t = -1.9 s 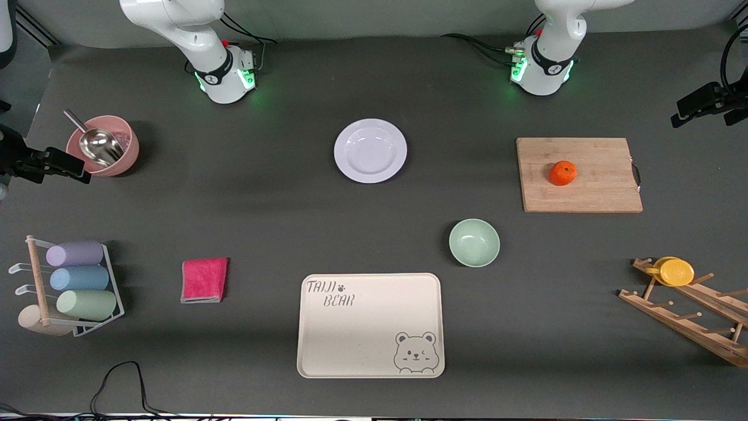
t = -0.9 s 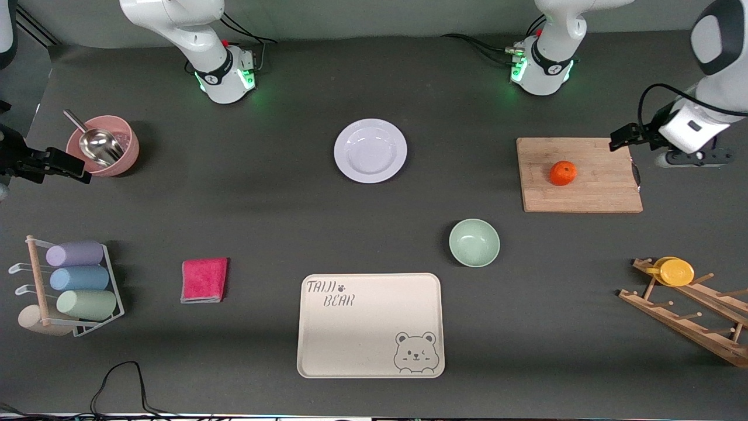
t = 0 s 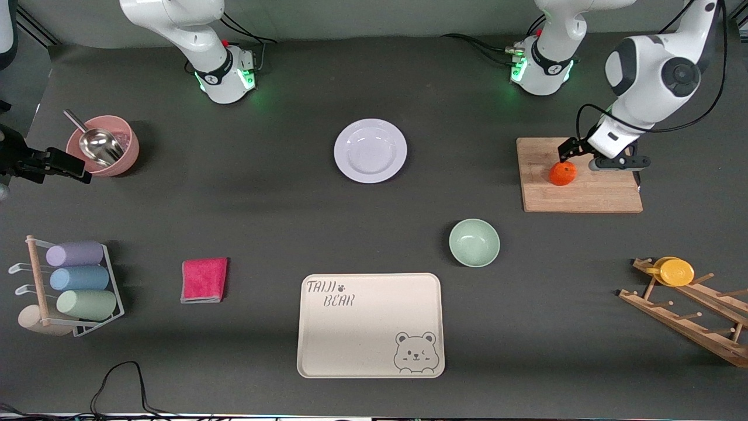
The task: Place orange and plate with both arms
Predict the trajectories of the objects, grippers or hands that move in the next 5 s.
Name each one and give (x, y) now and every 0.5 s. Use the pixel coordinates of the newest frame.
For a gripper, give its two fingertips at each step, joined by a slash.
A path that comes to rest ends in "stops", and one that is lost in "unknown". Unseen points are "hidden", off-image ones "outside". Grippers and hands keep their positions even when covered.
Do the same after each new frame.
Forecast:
orange: (562, 173) (561, 174) (560, 174) (560, 174) (563, 168) (509, 144) (415, 123) (378, 130) (370, 142) hidden hidden
robot's left gripper: (563, 160)/(595, 159) (549, 169)/(579, 169) (545, 171)/(574, 170) (548, 172)/(569, 171) (552, 164)/(574, 163) (506, 140)/(531, 134) (385, 117)/(407, 113) (363, 123)/(385, 121) (358, 139)/(379, 136) (359, 143)/(379, 141) (356, 151)/(385, 146)
robot's right gripper: (45, 179)/(88, 180) (45, 179)/(88, 180) (46, 179)/(89, 180) (73, 180)/(114, 179) (101, 178)/(138, 175) (174, 188)/(196, 184) (234, 182)/(243, 174) (263, 176)/(269, 164) (278, 170)/(282, 157) (284, 167)/(288, 155) (290, 164)/(292, 156)

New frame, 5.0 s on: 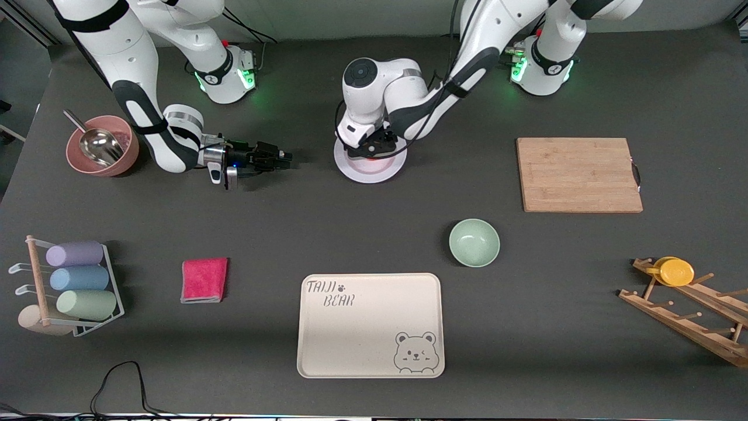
orange: hidden (373, 149) (373, 149) (373, 149) (373, 149) (373, 148) (375, 151) (372, 157) (367, 162) (361, 166) (362, 207)
pale lavender plate: (370, 151) (370, 151) (370, 151) (370, 151) (370, 151) (371, 150) (372, 154) (370, 161) (364, 166) (359, 171) (360, 211)
robot's left gripper: (356, 151)/(385, 146) (416, 174)/(453, 166) (548, 205)/(591, 198) (644, 194)/(691, 191) (659, 188)/(706, 186) stops
robot's right gripper: (290, 164)/(292, 156) (292, 162)/(294, 155) (312, 157)/(314, 150) (326, 156)/(328, 150) (337, 156)/(339, 149) (344, 157)/(345, 155) (345, 158)/(345, 157) (346, 165)/(346, 164) (334, 156)/(334, 156) (323, 168)/(323, 167) (321, 234)/(321, 233)

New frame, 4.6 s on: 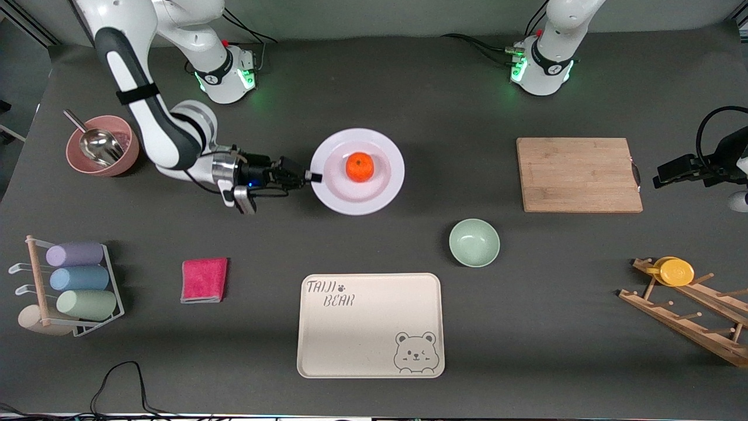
orange: (360, 167) (363, 218) (366, 269) (369, 318) stops
pale lavender plate: (358, 172) (360, 223) (363, 274) (366, 324) stops
robot's left gripper: (657, 184)/(704, 182) (657, 184)/(703, 182) (656, 184)/(703, 182) (656, 183)/(703, 182) (655, 181)/(703, 180) (655, 174)/(704, 172) (657, 167)/(708, 164) (667, 167)/(717, 163) (687, 166)/(736, 158) (678, 165)/(729, 158) (671, 165)/(721, 159)
robot's right gripper: (323, 179)/(323, 178) (321, 250)/(321, 250) (322, 301)/(322, 301) (330, 326)/(330, 326) (332, 326)/(332, 326) (334, 327)/(335, 327) (335, 327)/(335, 326) (332, 326)/(336, 324) (320, 328)/(325, 325) (294, 320)/(302, 319) (230, 285)/(246, 280)

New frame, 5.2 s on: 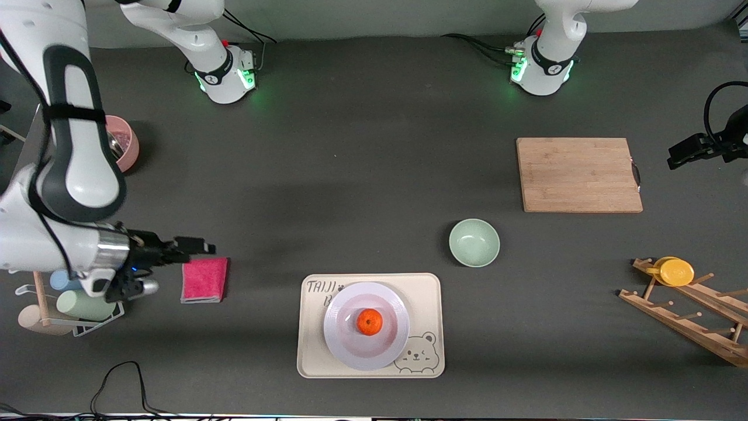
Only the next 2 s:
robot's right gripper: (190, 258)/(213, 250) (117, 215)/(152, 207) (69, 190)/(112, 187) (51, 184)/(96, 184) (46, 183)/(90, 185)

